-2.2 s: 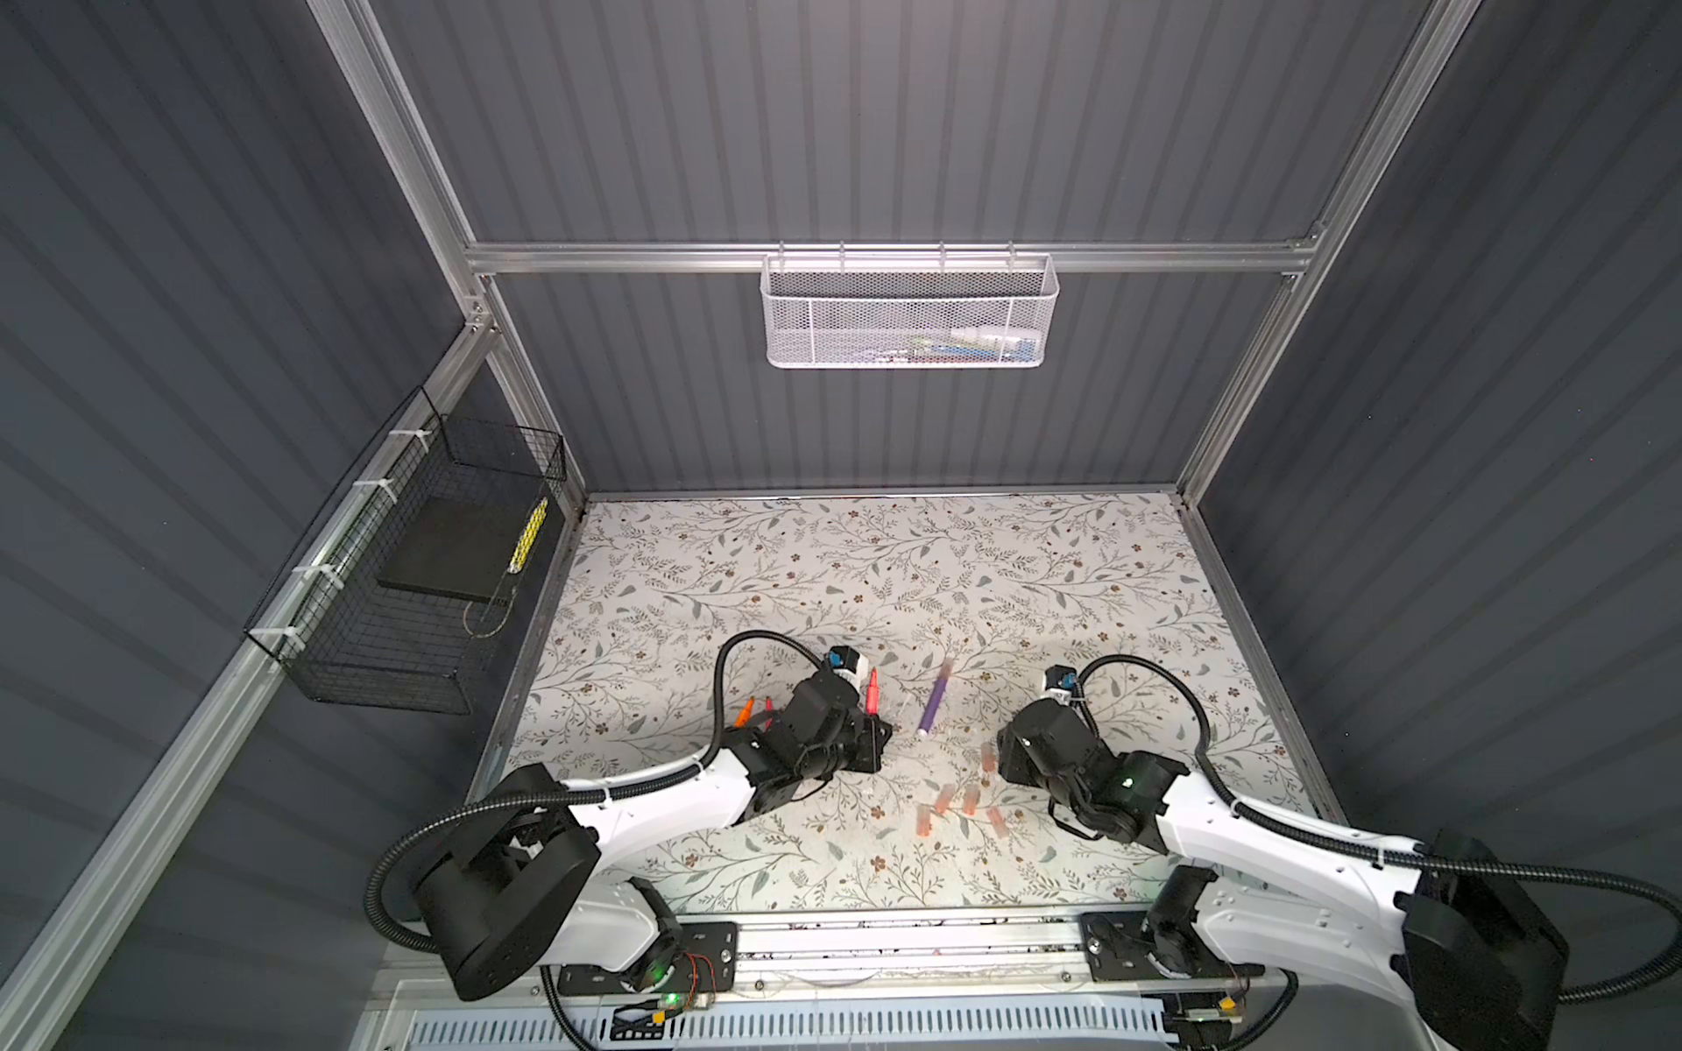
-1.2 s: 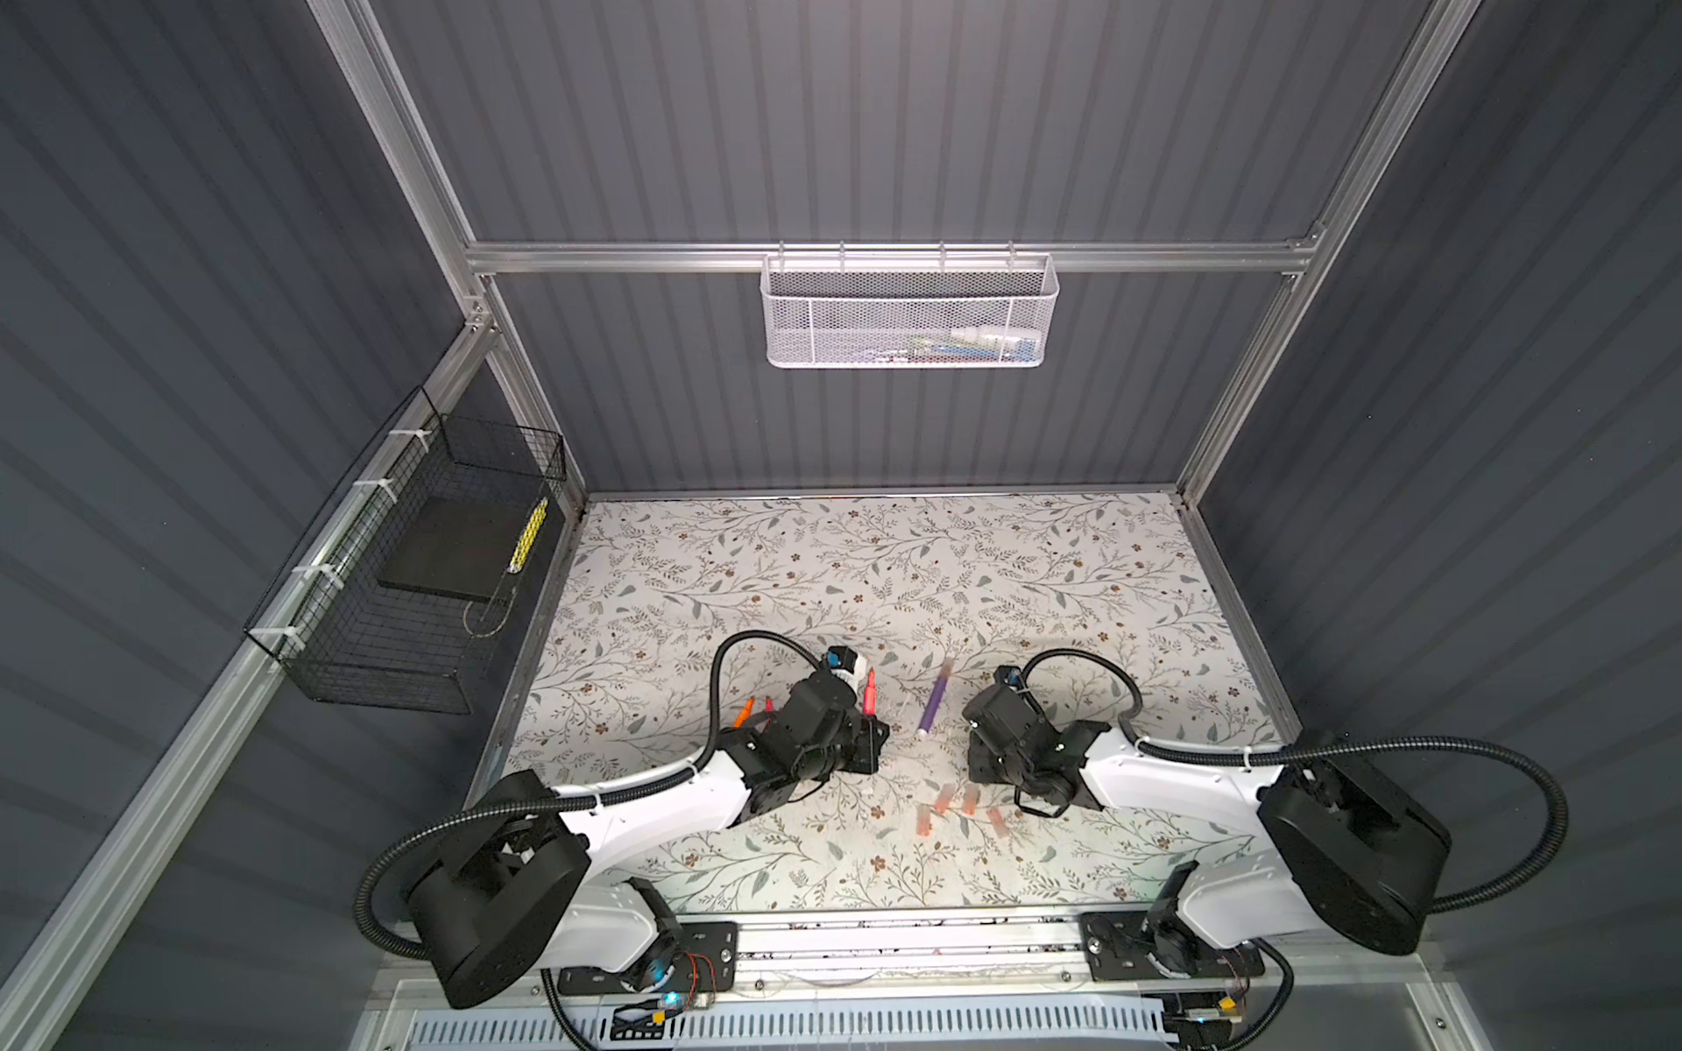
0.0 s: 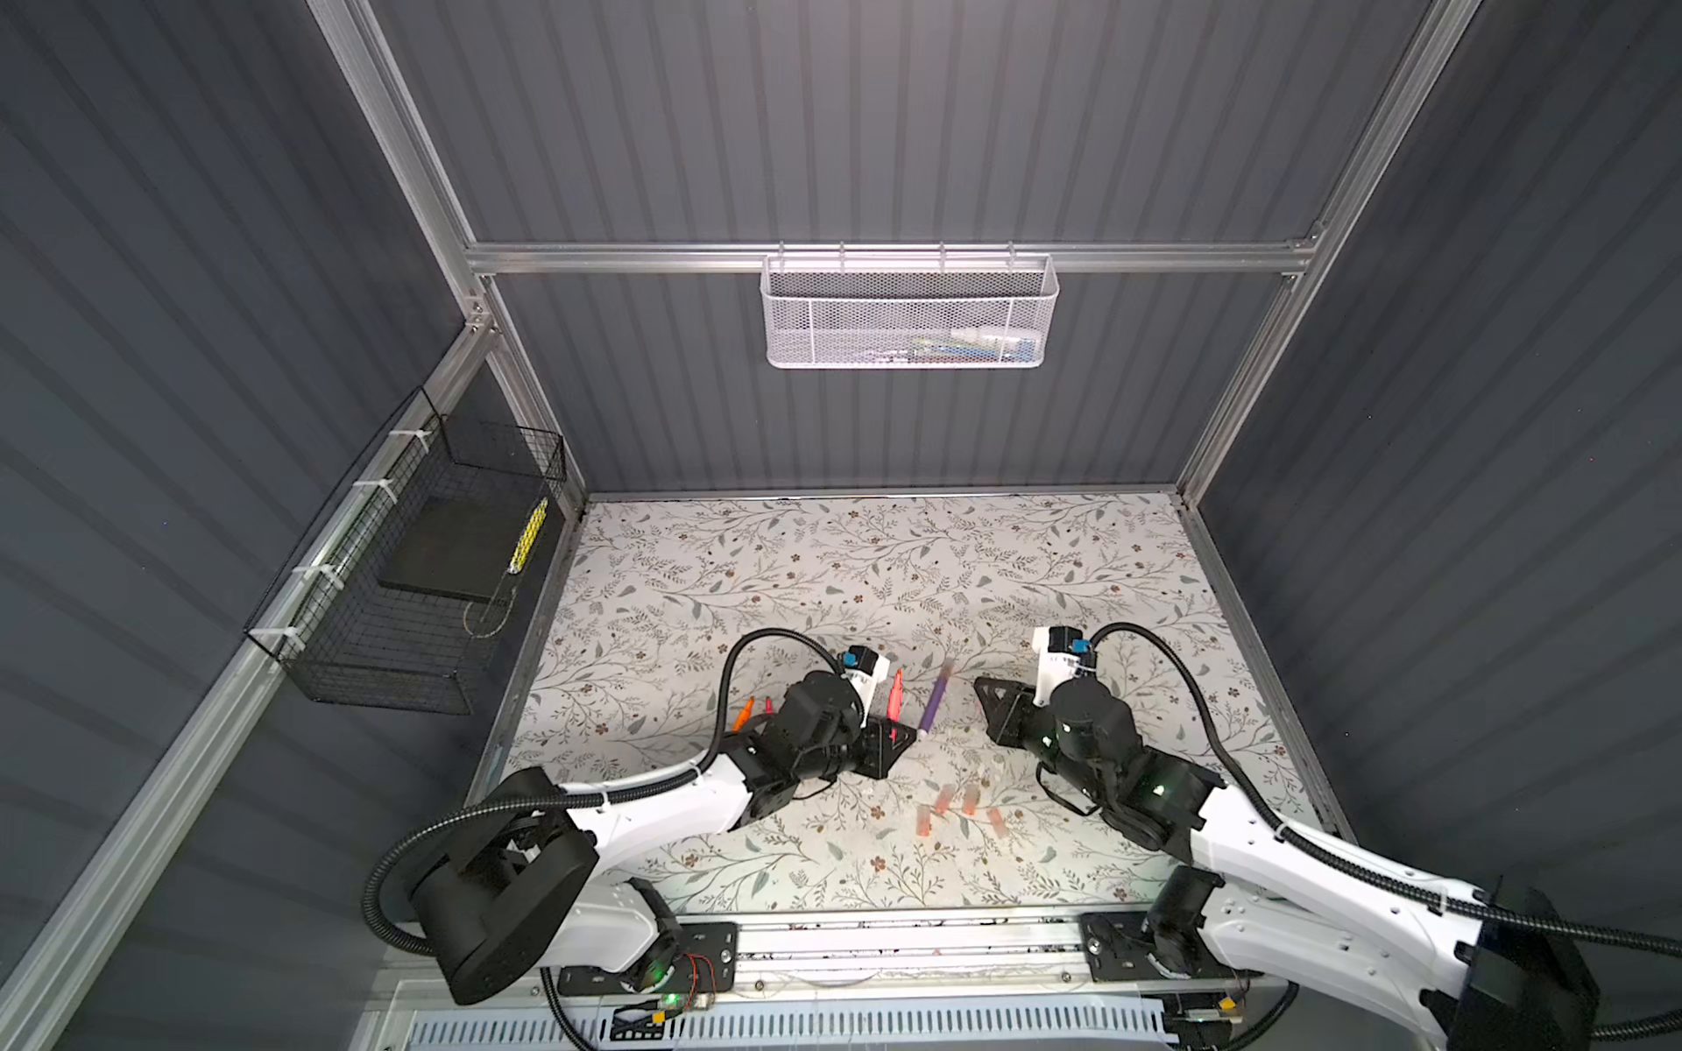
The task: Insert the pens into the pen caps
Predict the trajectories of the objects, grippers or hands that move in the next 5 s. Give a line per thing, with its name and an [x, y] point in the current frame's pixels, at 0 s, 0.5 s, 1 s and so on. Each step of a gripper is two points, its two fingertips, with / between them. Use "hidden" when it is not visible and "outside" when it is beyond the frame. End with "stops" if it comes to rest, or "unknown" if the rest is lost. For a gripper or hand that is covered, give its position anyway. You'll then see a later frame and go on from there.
translucent pink pen cap: [978, 678] [948, 666] [922, 653] [914, 644] stops
robot's right gripper: [978, 680]/[983, 681] [953, 660]/[957, 661] [922, 649]/[926, 650] [916, 642]/[920, 644] stops

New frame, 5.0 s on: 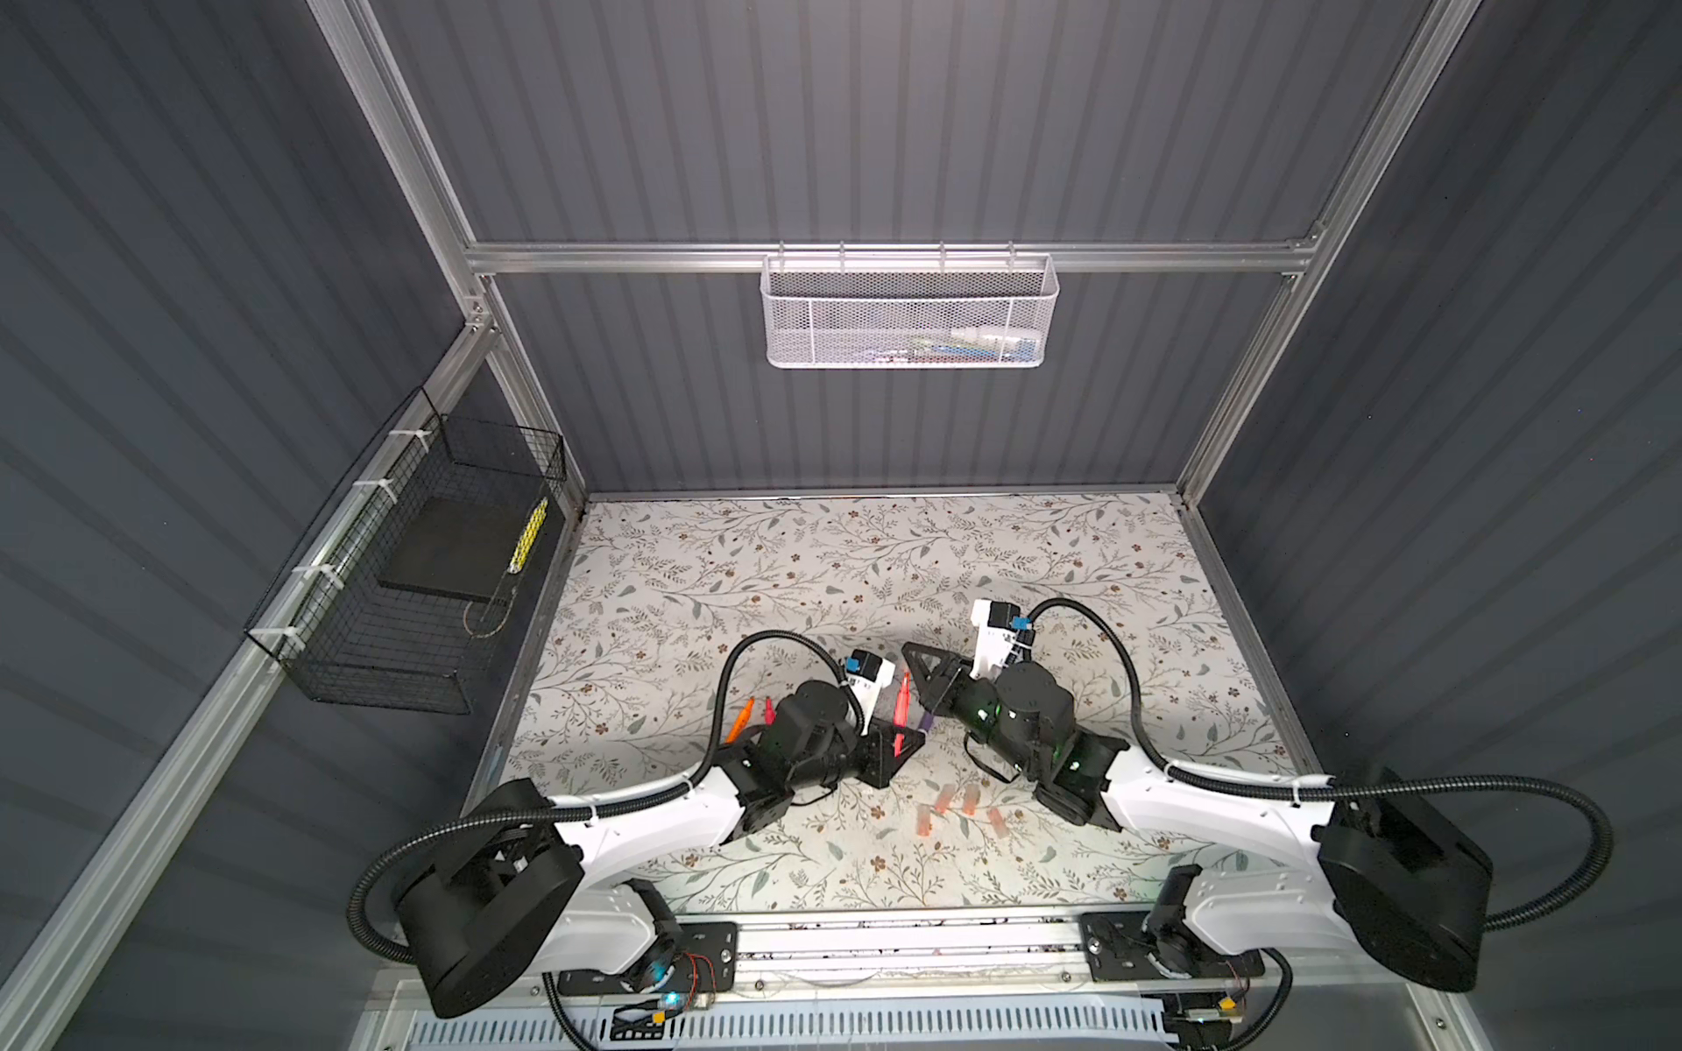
translucent pink pen cap: [904, 652] [901, 673] [915, 681] [924, 682] [923, 682] [916, 676] [912, 669] [928, 678] [922, 686] [920, 690] [906, 684]
robot's right gripper: [906, 646]/[910, 647] [903, 669]/[907, 669] [916, 683]/[919, 683] [925, 682]/[927, 681] [926, 684]/[928, 683] [922, 695]/[928, 692] [955, 678]/[967, 672] [930, 669]/[943, 666] [914, 667]/[922, 665] [911, 670]/[916, 670] [897, 658]/[902, 659]

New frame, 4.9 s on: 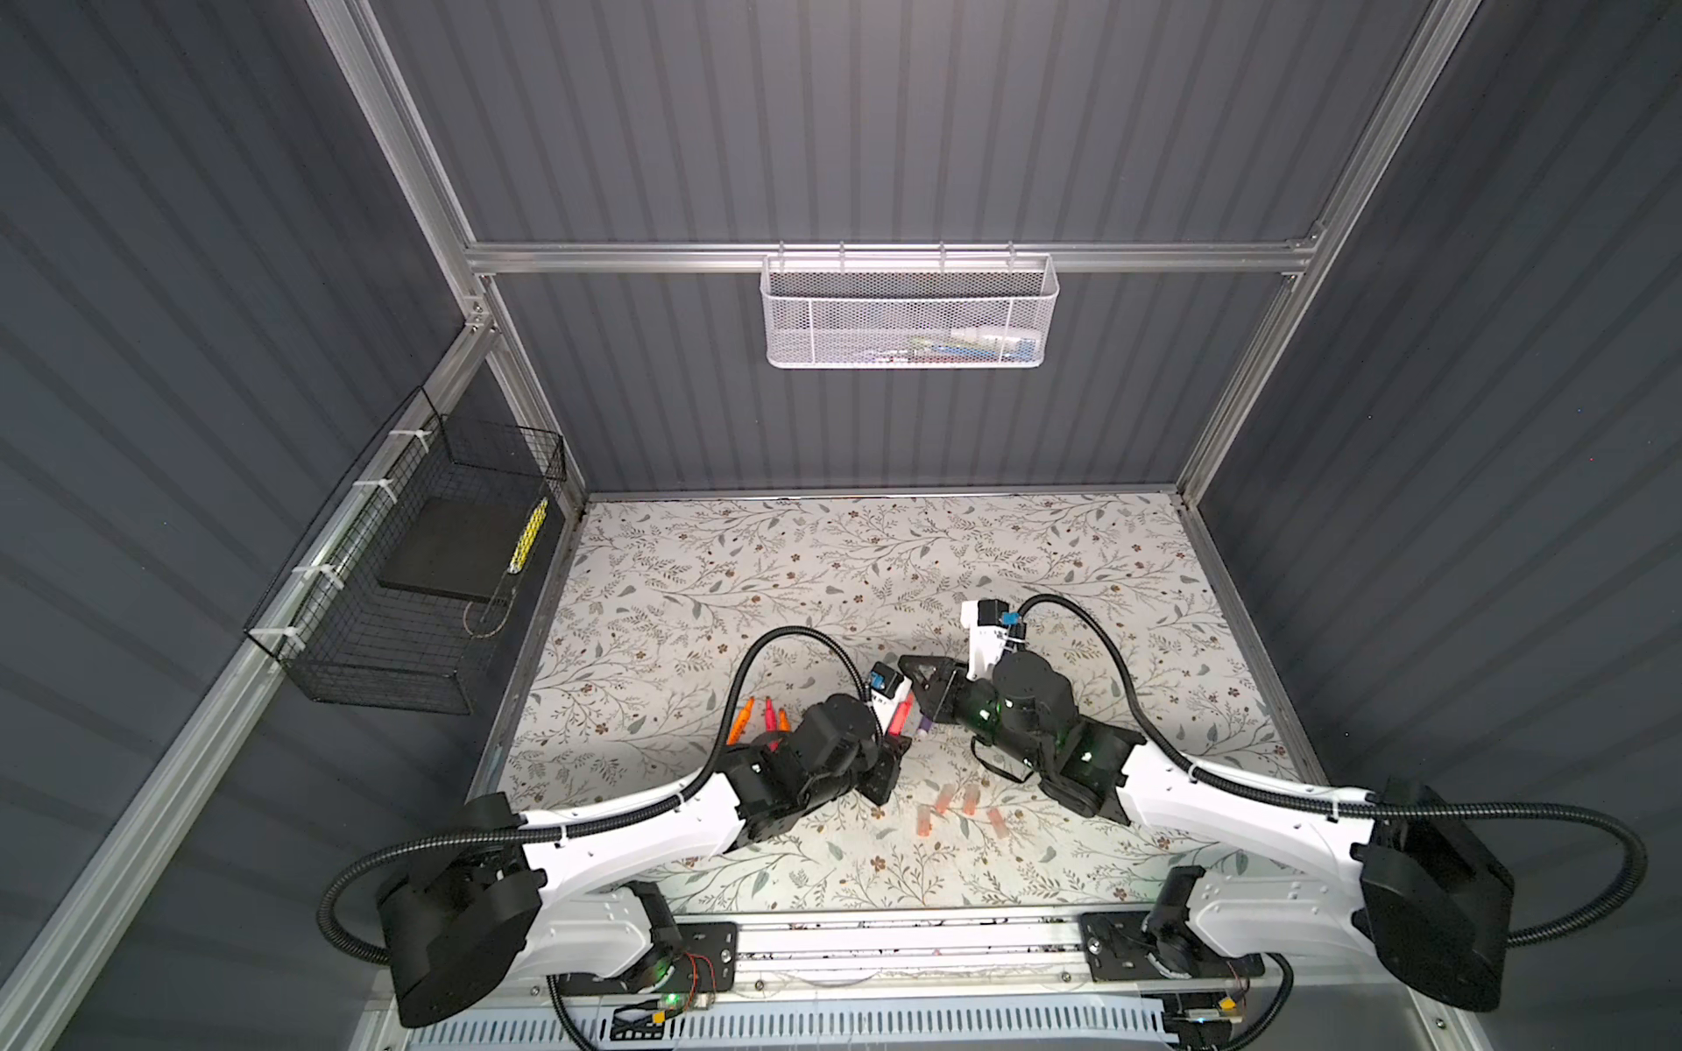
pink pen: [896, 725] [880, 715] [872, 721] [871, 716] [872, 707] [873, 699] [901, 707] hidden [913, 717] stops
translucent pink pen cap: [909, 686] [893, 675] [887, 684] [883, 679] [879, 671] [875, 662] hidden hidden hidden hidden [925, 681]
robot's left gripper: [899, 734]/[906, 739] [892, 726]/[899, 730] [874, 731]/[881, 736] [886, 737]/[892, 743] [857, 715]/[865, 717] [879, 722]/[887, 723] [894, 725]/[902, 726] [899, 727]/[908, 729] [908, 714]/[923, 716] [903, 697]/[918, 700] [830, 691]/[857, 694]
robot's right gripper: [900, 662]/[905, 663] [885, 652]/[890, 652] [870, 664]/[876, 665] [891, 669]/[897, 670] [960, 672]/[989, 677] [1059, 655]/[1099, 671] [1115, 660]/[1158, 683] [1109, 661]/[1154, 684] [1109, 659]/[1156, 682] [1104, 660]/[1151, 683] [1052, 616]/[1079, 616]

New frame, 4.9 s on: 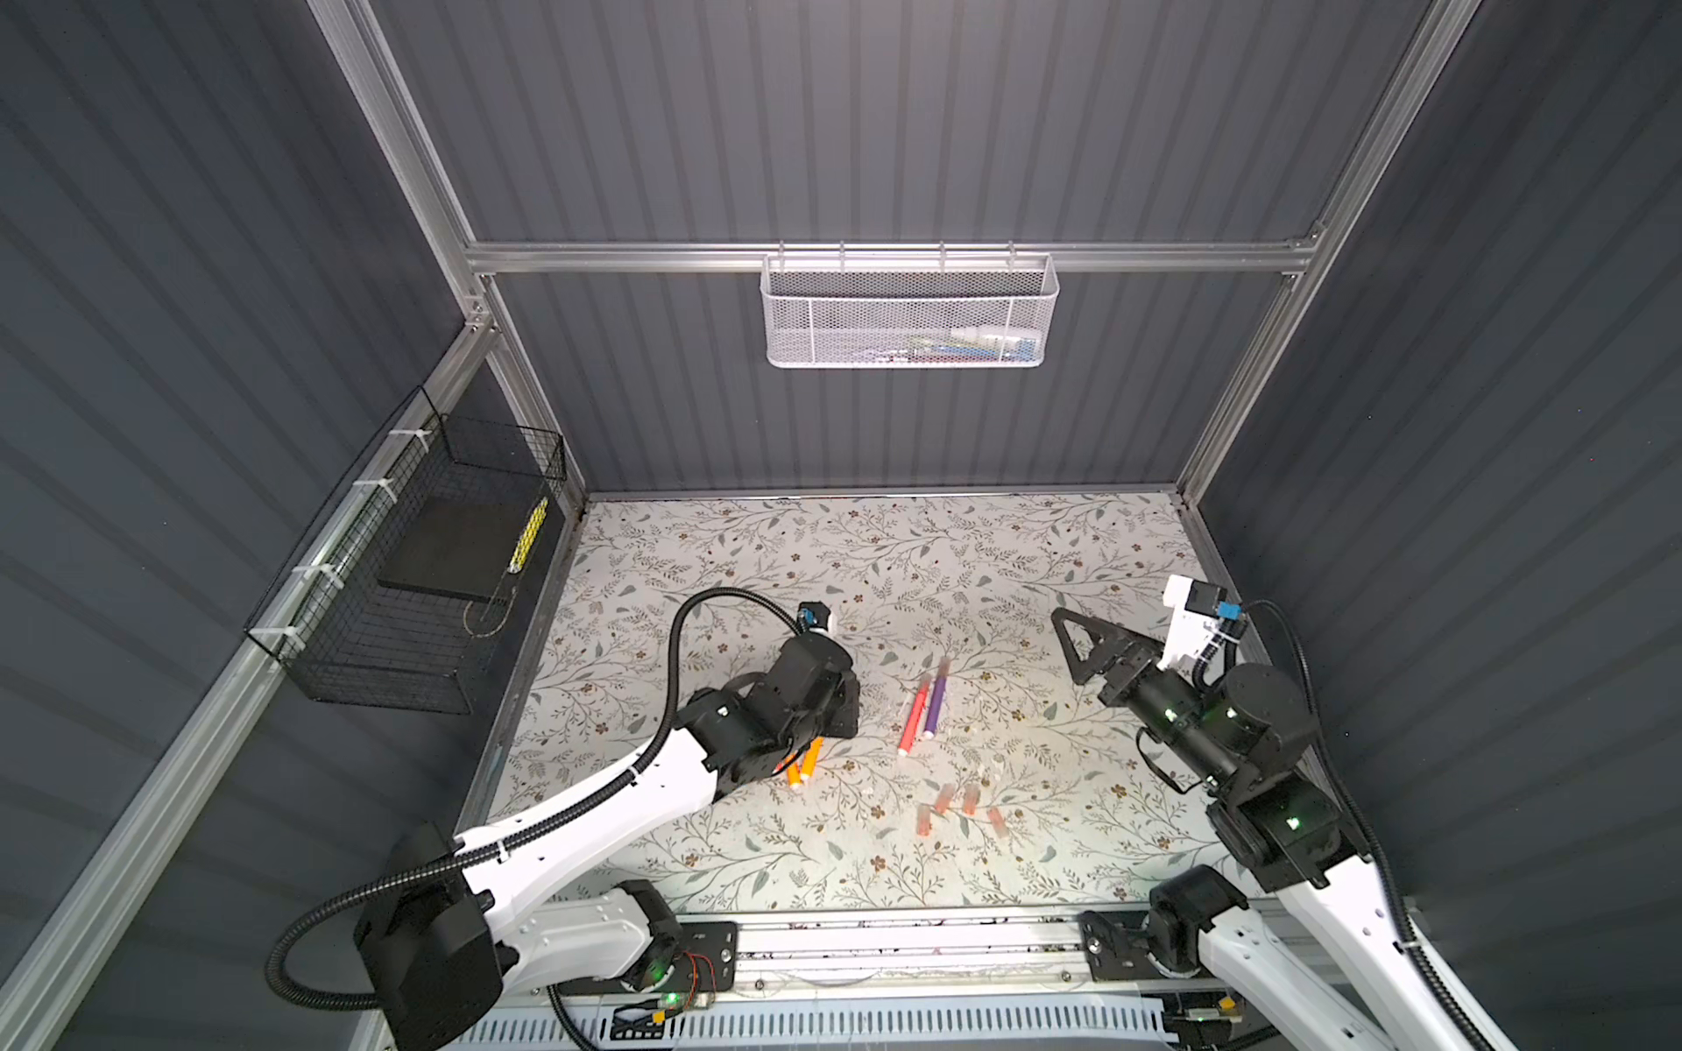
orange pen: [815, 746] hidden hidden hidden hidden hidden hidden [878, 699] [899, 707] stops
robot's left gripper: [831, 688]/[859, 690] [809, 746]/[837, 750] [815, 762]/[839, 766] [812, 752]/[840, 758] [804, 753]/[832, 758] [820, 751]/[831, 754] [849, 729]/[858, 730] [872, 723]/[880, 724] [896, 722]/[903, 723] [909, 723]/[916, 725] [909, 724]/[917, 726]
robot's right gripper: [1057, 617]/[1088, 621] [1059, 616]/[1084, 616] [1037, 633]/[1072, 642] [1033, 634]/[1070, 646] [1032, 635]/[1070, 647] [1032, 640]/[1070, 653] [1029, 642]/[1066, 656] [963, 669]/[994, 678] [912, 686]/[941, 693] [898, 675]/[914, 680] [904, 676]/[909, 678]

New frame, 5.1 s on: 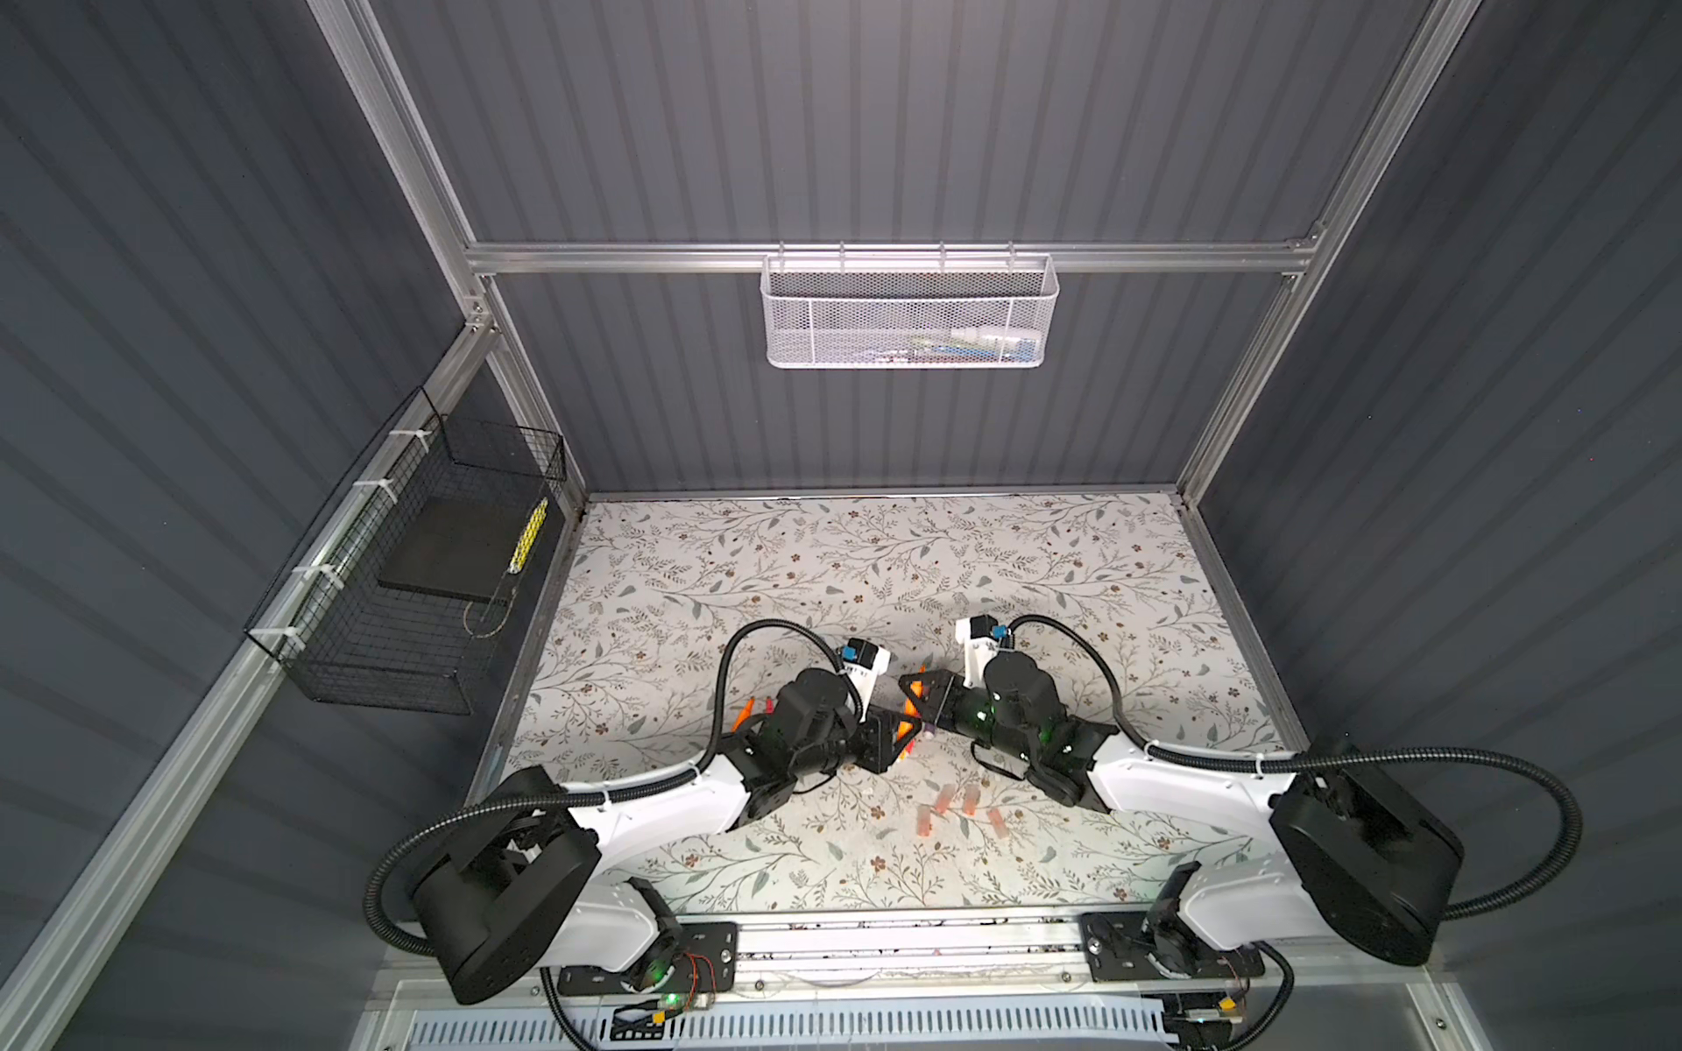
orange pen: [909, 715] [908, 711] [909, 709] [894, 705] [856, 696] [842, 696] stops
robot's left gripper: [907, 721]/[921, 726] [916, 717]/[923, 720] [917, 716]/[925, 719] [905, 712]/[912, 714] [858, 711]/[866, 711] [850, 713]/[857, 713] stops
robot's right gripper: [901, 679]/[907, 680] [898, 676]/[903, 678] [902, 676]/[907, 677] [901, 674]/[921, 679] [948, 713]/[978, 716] [976, 778]/[1001, 779] [984, 810]/[1008, 809] [982, 814]/[1006, 811] [992, 831]/[1021, 827] [1005, 829]/[1030, 828] [1004, 800]/[1025, 801]

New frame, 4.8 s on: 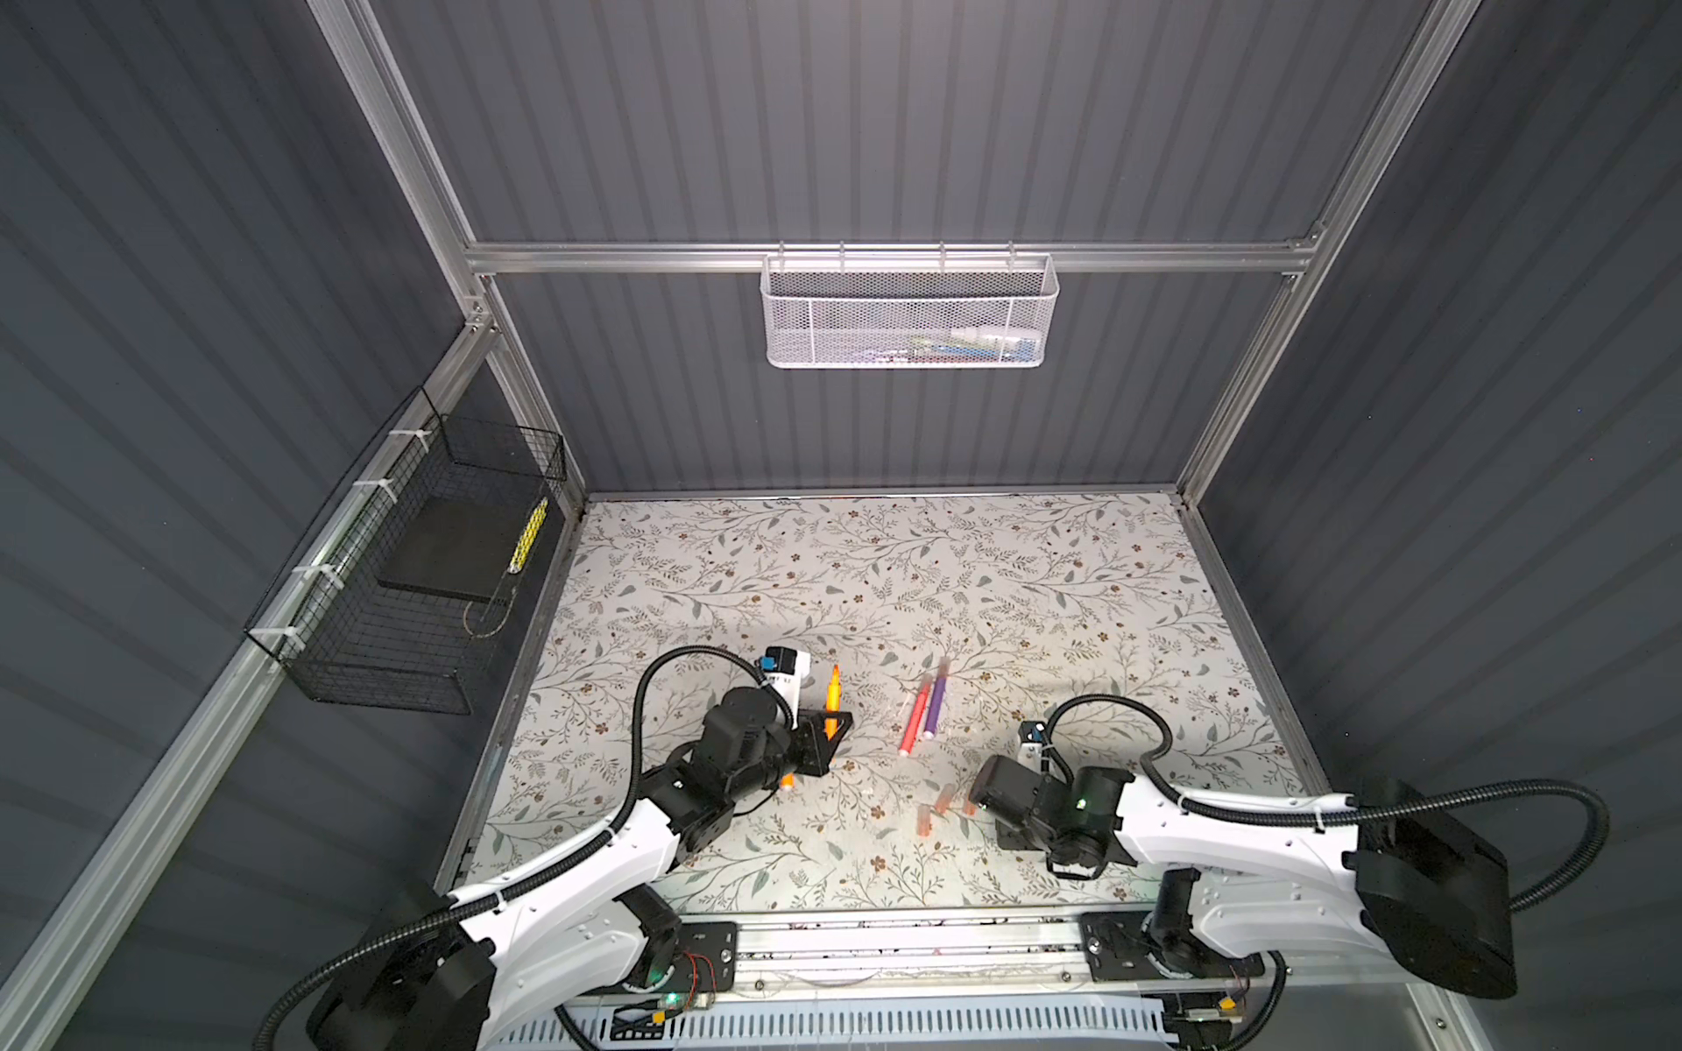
robot's right gripper: [1005, 811]/[1026, 812] [999, 775]/[1019, 777] [999, 766]/[1021, 768] [980, 769]/[1003, 769] [975, 774]/[1001, 774] [985, 783]/[1013, 783] [985, 781]/[1009, 781] [982, 776]/[1000, 776] stops

